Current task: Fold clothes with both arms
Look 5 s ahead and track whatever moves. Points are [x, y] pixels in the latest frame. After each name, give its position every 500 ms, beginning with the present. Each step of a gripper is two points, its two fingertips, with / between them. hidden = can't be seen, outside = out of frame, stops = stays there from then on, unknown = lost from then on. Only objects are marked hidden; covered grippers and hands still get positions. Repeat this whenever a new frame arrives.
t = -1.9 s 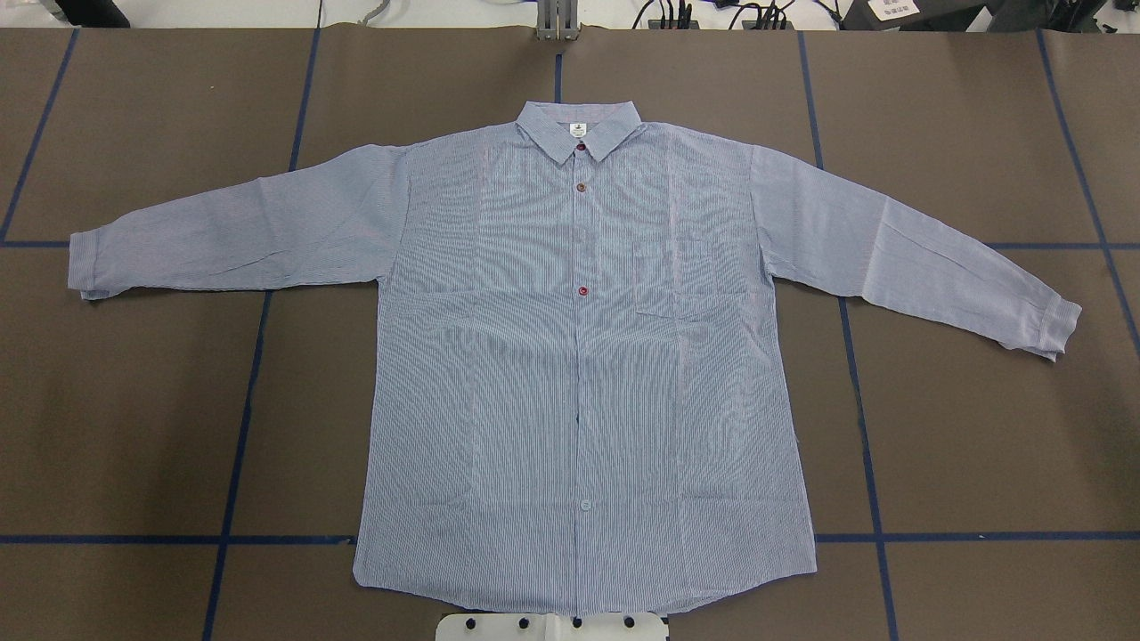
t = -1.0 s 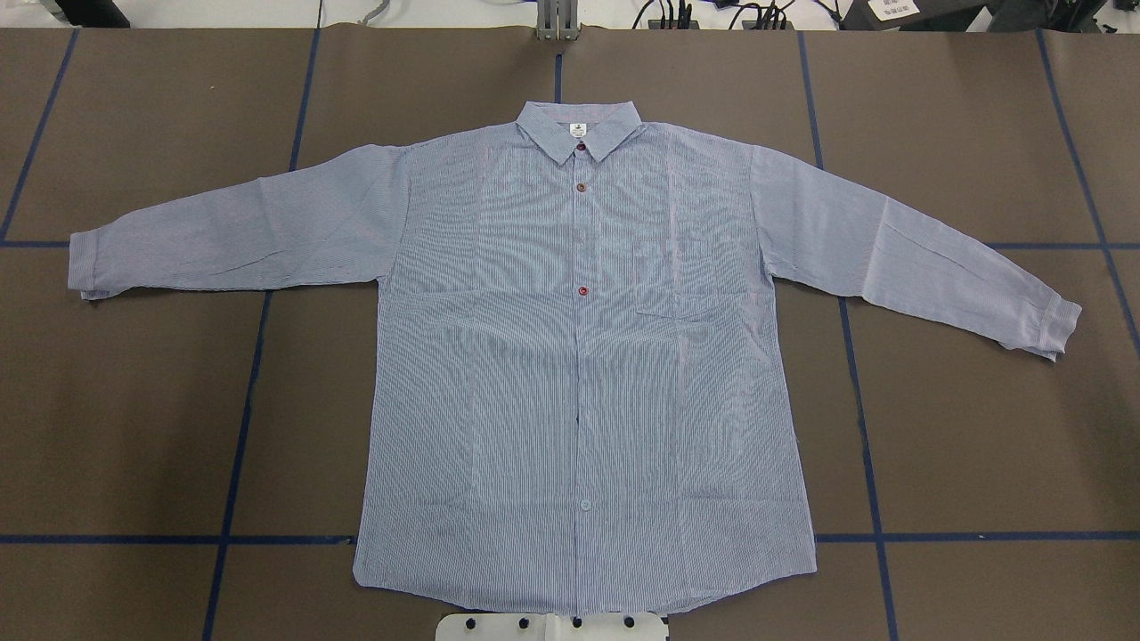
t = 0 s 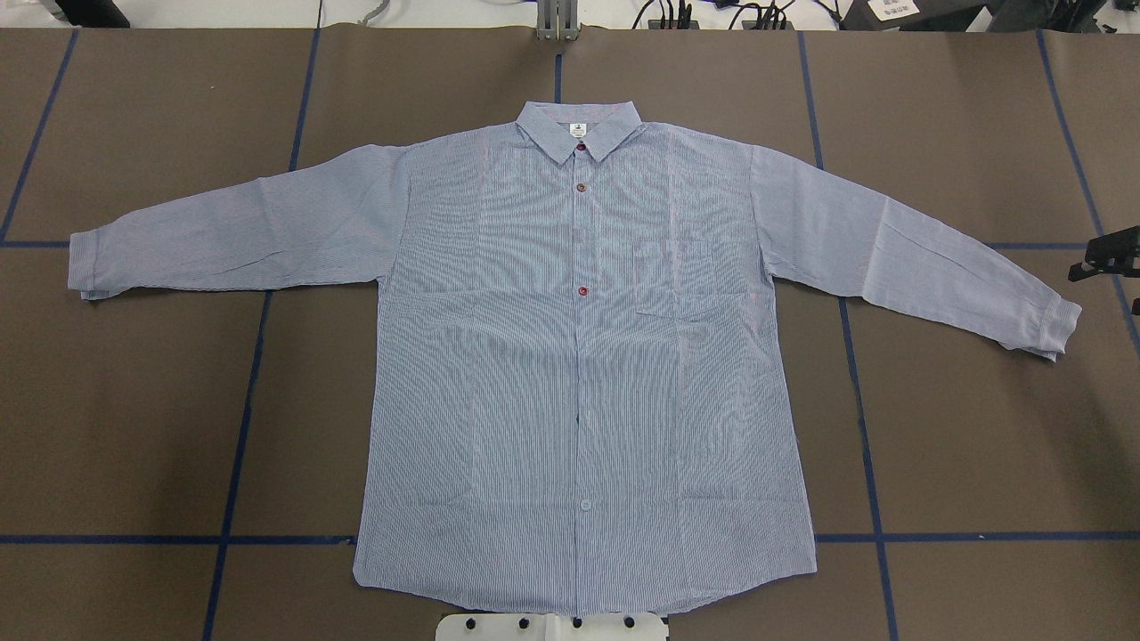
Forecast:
blue striped shirt: [577, 342] [577, 342] [577, 342] [577, 342] [577, 342] [577, 342] [577, 342] [575, 342] [565, 342] [553, 344] [543, 350]
robot's right gripper: [1074, 275]/[1133, 305] [1048, 300]/[1108, 331] [1038, 320]/[1095, 349] [1031, 329]/[1083, 354] [1025, 334]/[1071, 356] [1026, 338]/[1064, 357] [1042, 347]/[1043, 348] [1026, 330]/[1028, 330] [947, 249]/[948, 249] [765, 176]/[767, 177] [617, 159]/[618, 160]

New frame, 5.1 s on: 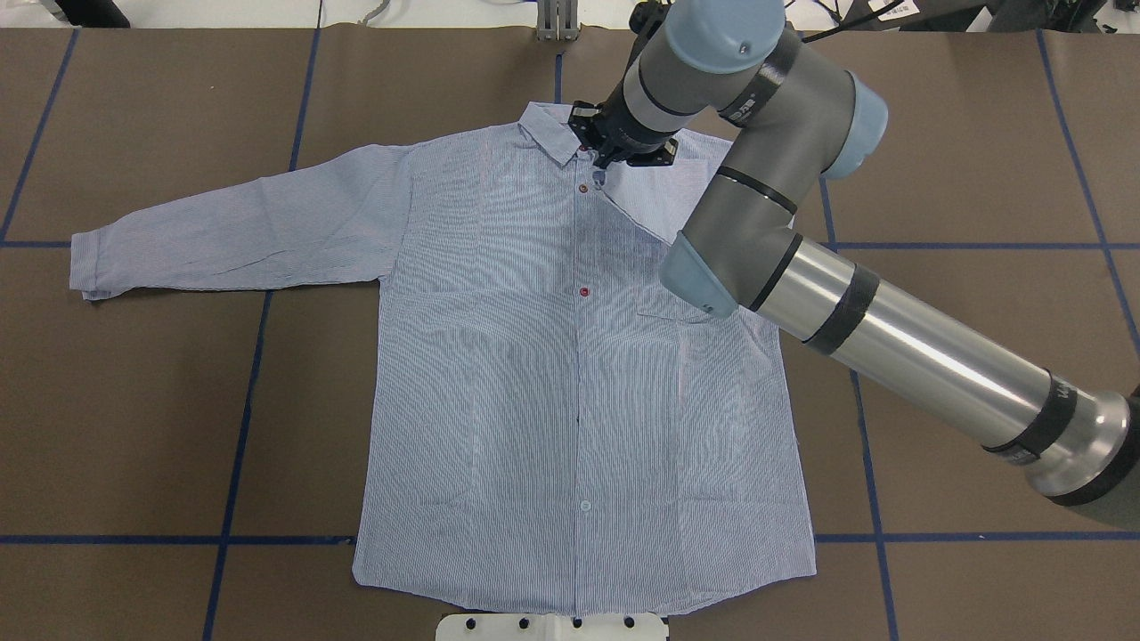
blue striped shirt: [541, 351] [538, 353] [538, 354] [538, 354] [538, 354] [538, 354] [538, 354] [538, 354] [539, 355] [549, 356] [563, 361]
robot's left gripper: outside outside outside outside outside/[15, 191] [55, 261]/[103, 255] [60, 288]/[101, 281] [71, 289]/[97, 284] [93, 280]/[93, 280] [158, 216]/[158, 216] [327, 134]/[328, 134]
robot's right gripper: [597, 161]/[598, 162] [527, 186]/[528, 187] [499, 195]/[502, 196] [466, 188]/[520, 205] [500, 153]/[564, 178] [604, 124]/[666, 155] [624, 124]/[685, 155] [631, 125]/[691, 156] [665, 126]/[724, 157] [720, 131]/[778, 162] [786, 148]/[845, 175]

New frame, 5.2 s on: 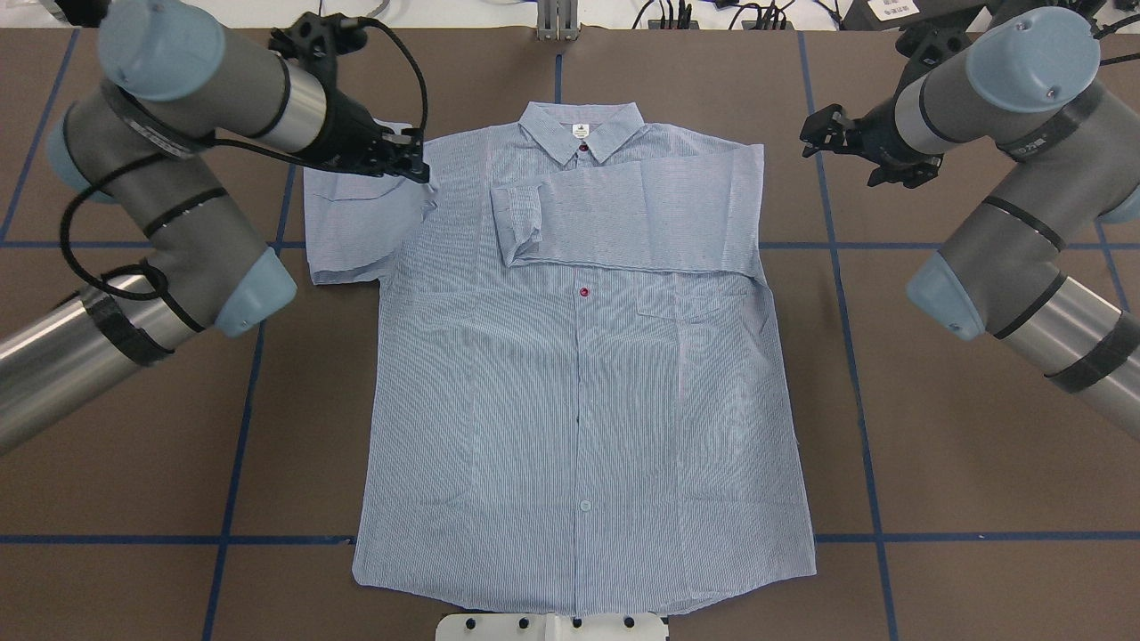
robot's left gripper: [422, 172]/[422, 172] [553, 212]/[554, 212] [627, 216]/[627, 215] [658, 227]/[659, 226] [689, 247]/[690, 247] [691, 256]/[721, 253] [675, 255]/[738, 250] [517, 259]/[573, 264] [449, 257]/[506, 263] [430, 252]/[487, 256] [411, 251]/[469, 254]
robot's right gripper: [806, 151]/[866, 178] [832, 153]/[892, 178] [841, 154]/[903, 177] [844, 156]/[905, 180] [851, 160]/[912, 183] [856, 165]/[917, 188] [865, 193]/[927, 220] [834, 321]/[894, 359] [805, 439]/[857, 481] [788, 501]/[839, 543] [785, 531]/[835, 573]

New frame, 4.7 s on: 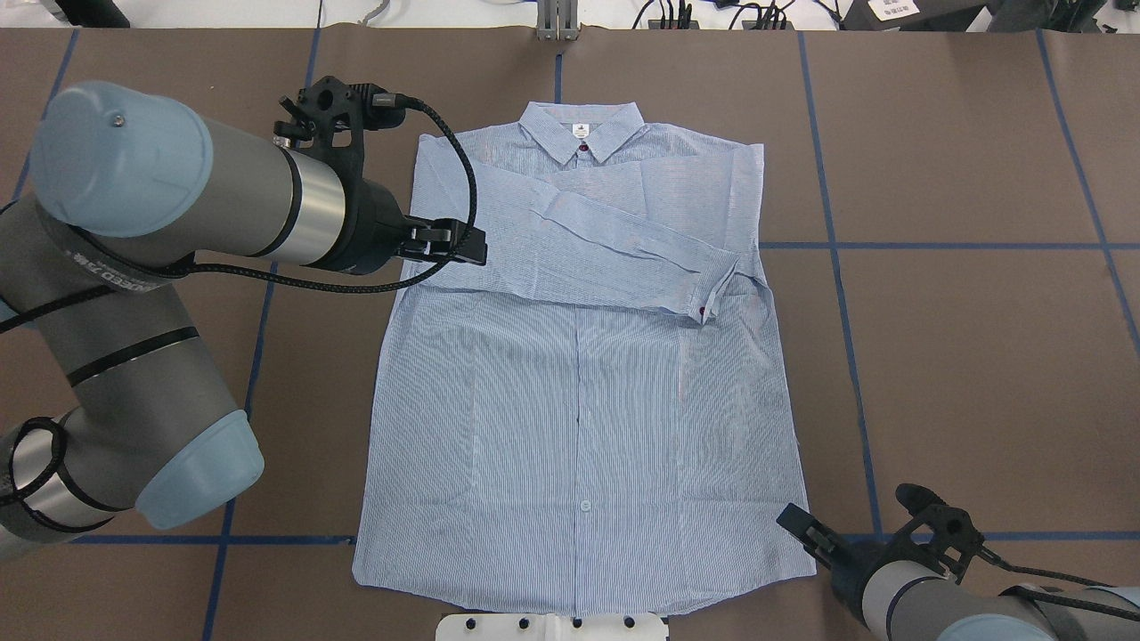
robot's left gripper: [425, 251]/[482, 254] [409, 251]/[467, 255] [404, 247]/[462, 250] [399, 240]/[458, 242] [329, 291]/[391, 290] [323, 467]/[392, 455] [324, 551]/[387, 536] [337, 574]/[389, 559] [341, 574]/[384, 562] [346, 574]/[381, 563] [358, 570]/[371, 566]
robot's right gripper: [786, 514]/[837, 556] [785, 536]/[835, 577] [786, 545]/[825, 576] [797, 560]/[806, 568] [797, 566]/[798, 567] [791, 571]/[792, 572] [791, 564]/[792, 564] stops

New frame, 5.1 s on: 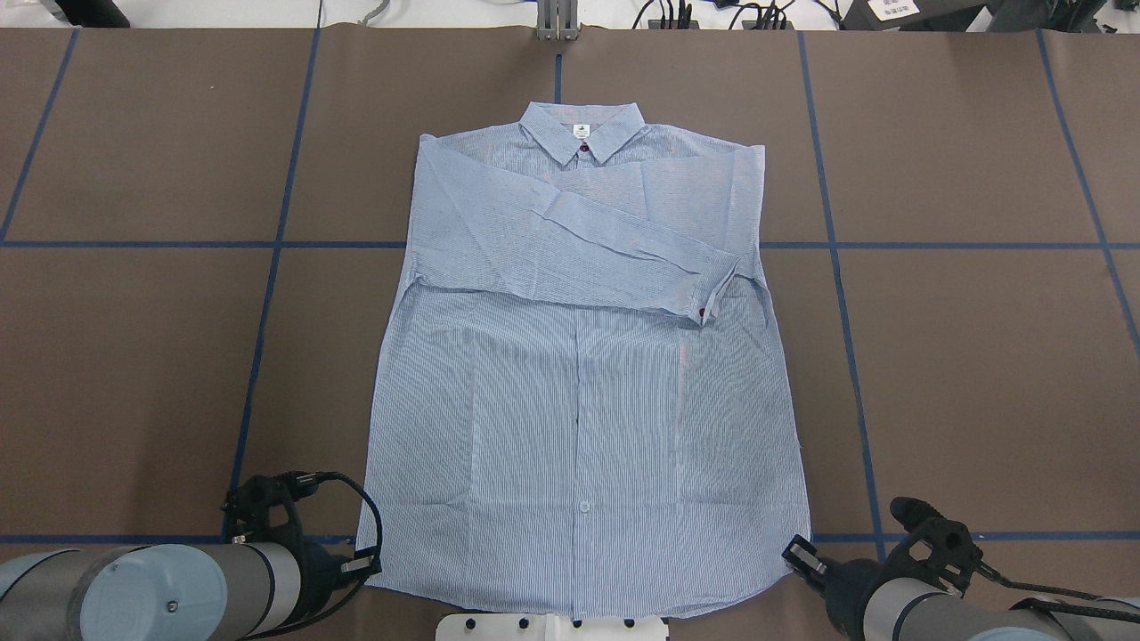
blue striped shirt: [584, 374] [586, 375] [584, 384] [581, 368] [577, 320] [573, 277] [575, 256] [575, 243] [573, 234] [570, 228] [568, 224]
robot's left gripper: [361, 568]/[366, 567] [368, 569]/[368, 569] [365, 578]/[366, 578] [360, 519]/[361, 519] [358, 356]/[358, 356] [327, 282]/[327, 282] [355, 212]/[355, 212] [366, 162]/[367, 162] [382, 144]/[383, 144] stops
robot's right gripper: [793, 560]/[794, 561] [794, 556]/[794, 557] [803, 547]/[804, 548] [807, 490]/[808, 491] [765, 362]/[766, 362] [785, 260]/[786, 261] [775, 180]/[776, 181] [755, 119]/[755, 120] [741, 112]/[741, 113] [738, 124]/[738, 125] [732, 113]/[734, 117]

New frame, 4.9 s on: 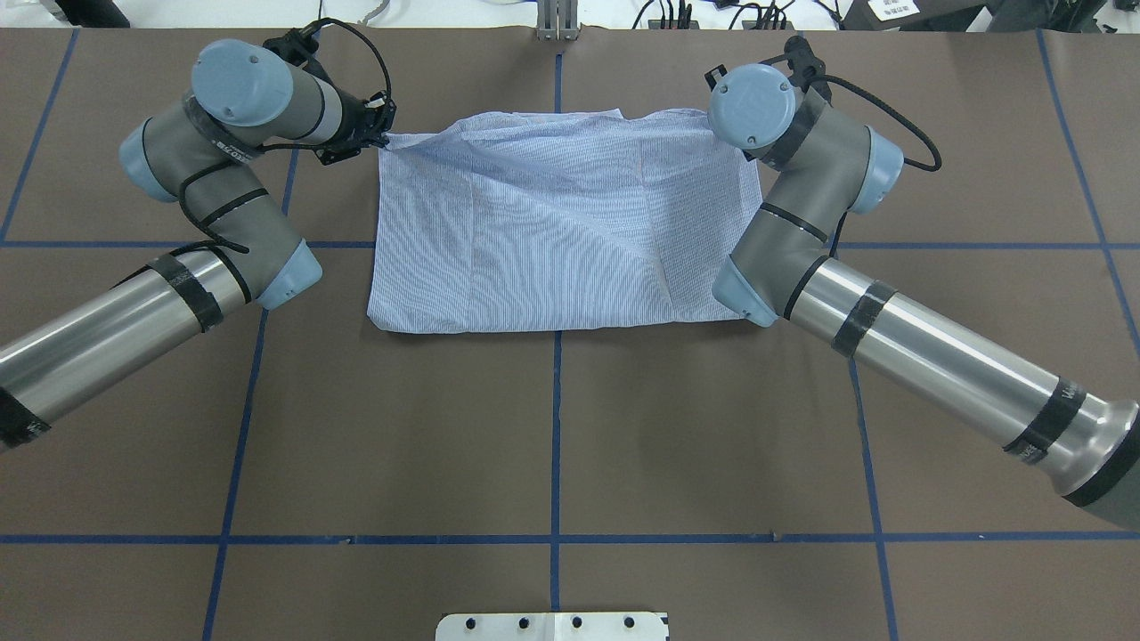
blue striped shirt: [568, 224] [569, 223] [570, 223] [570, 223] [570, 223] [582, 235] [601, 254] [631, 306] [663, 379] stops
robot's left gripper: [383, 141]/[384, 140] [376, 141]/[388, 132] [373, 109]/[389, 97] [359, 107]/[376, 94] [355, 108]/[372, 95] [349, 111]/[366, 98] [341, 116]/[358, 103] [335, 121]/[352, 109] [365, 153]/[385, 138] [381, 262]/[409, 244] [396, 330]/[432, 313]
robot's right gripper: [730, 115]/[732, 119] [737, 99]/[745, 116] [732, 119]/[743, 145] [737, 225]/[758, 261] [752, 274]/[779, 314] [754, 289]/[768, 310] [766, 299]/[767, 300] [802, 431]/[803, 432] outside [753, 550]/[814, 608] [739, 352]/[793, 407]

